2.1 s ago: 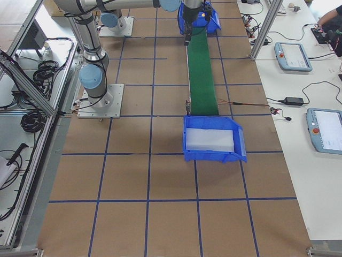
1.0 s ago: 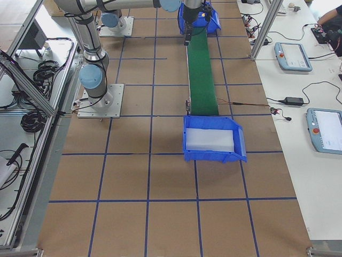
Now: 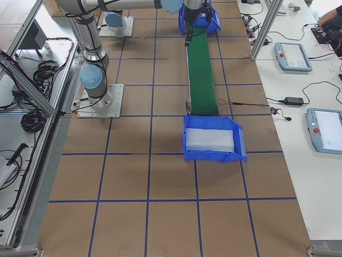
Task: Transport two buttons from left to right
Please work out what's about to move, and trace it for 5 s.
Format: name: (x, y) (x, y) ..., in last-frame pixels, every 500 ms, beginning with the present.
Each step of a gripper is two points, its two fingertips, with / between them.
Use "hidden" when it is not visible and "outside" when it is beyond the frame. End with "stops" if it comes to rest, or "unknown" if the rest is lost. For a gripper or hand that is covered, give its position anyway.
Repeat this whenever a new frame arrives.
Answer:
robot's left gripper: (197, 3)/(197, 9) (195, 10)/(196, 16) (194, 14)/(194, 20) (193, 17)/(193, 20) (194, 14)/(194, 17) (197, 2)/(197, 5) (201, 11)/(202, 14) (203, 25)/(203, 28) (202, 28)/(202, 31) (200, 28)/(200, 32) (201, 23)/(202, 30)

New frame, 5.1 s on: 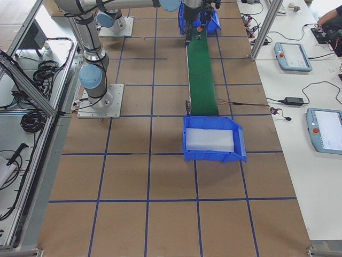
red push button: (199, 33) (199, 34) (199, 35) (200, 37) (200, 38) (200, 39) (200, 40) (200, 42) (200, 43) stops
robot's left gripper: (202, 21)/(203, 27) (205, 7)/(207, 13) (207, 2)/(208, 8) (207, 9)/(208, 14) (205, 14)/(207, 19) (204, 16)/(205, 21) (204, 17)/(205, 20) (204, 17)/(205, 20) (204, 16)/(205, 19) (205, 8)/(205, 10) (202, 4)/(203, 6)

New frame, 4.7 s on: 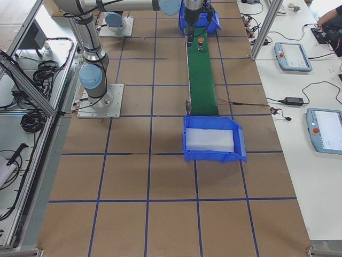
robot's left gripper: (203, 4)/(204, 6) (202, 8)/(202, 11) (202, 23)/(202, 25) (201, 29)/(201, 32) (200, 28)/(200, 32) (201, 20)/(201, 27) (197, 2)/(197, 9) outside outside outside outside
robot's right gripper: (189, 36)/(189, 47) (190, 38)/(191, 49) (190, 49)/(197, 59) (187, 58)/(195, 69) (189, 66)/(200, 76) (193, 74)/(208, 80) (197, 78)/(212, 82) (196, 77)/(212, 81) (196, 78)/(212, 82) stops

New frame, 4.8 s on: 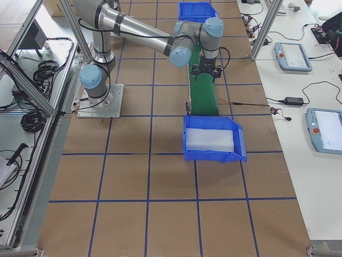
red push button: hidden hidden hidden (203, 62) (203, 63) (203, 65) (203, 66) (203, 67) (203, 69) (204, 70) (204, 72)
robot's right gripper: (197, 80)/(213, 82) (197, 81)/(213, 83) (198, 82)/(214, 83) (199, 82)/(215, 84) (198, 84)/(214, 85) (199, 85)/(214, 86) (200, 85)/(215, 86) (200, 87)/(216, 87) stops

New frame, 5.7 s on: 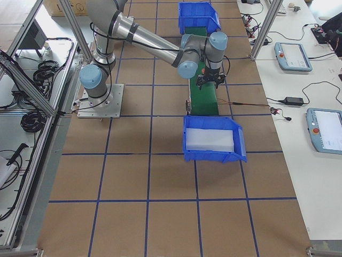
red push button: (204, 74) (204, 75) (204, 78) (205, 80) (205, 82) (205, 84) (205, 85) (206, 87) (207, 87) (207, 87) (208, 94)
robot's right gripper: (201, 89)/(216, 88) (201, 89)/(216, 88) (201, 89)/(216, 88) (199, 90)/(214, 89) (199, 89)/(214, 90) (198, 89)/(213, 89) (197, 88)/(212, 89) (198, 88)/(213, 88) (198, 89)/(212, 88) (202, 90)/(209, 90) (208, 89)/(214, 88)

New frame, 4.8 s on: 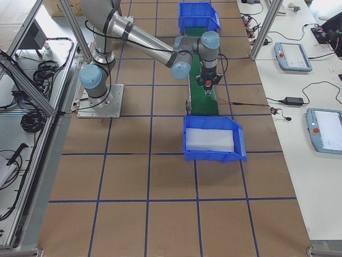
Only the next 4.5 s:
red push button: (208, 87) (209, 108) (210, 128) (211, 140) (213, 143) stops
yellow push button: hidden hidden (204, 70) (204, 71) (205, 73) hidden hidden hidden hidden (206, 79)
robot's right gripper: (205, 89)/(211, 89) (210, 103)/(217, 103) (207, 133)/(213, 132) (207, 144)/(214, 144) (204, 145)/(214, 145) (201, 127)/(219, 126) (204, 99)/(220, 99) (205, 93)/(221, 93) stops

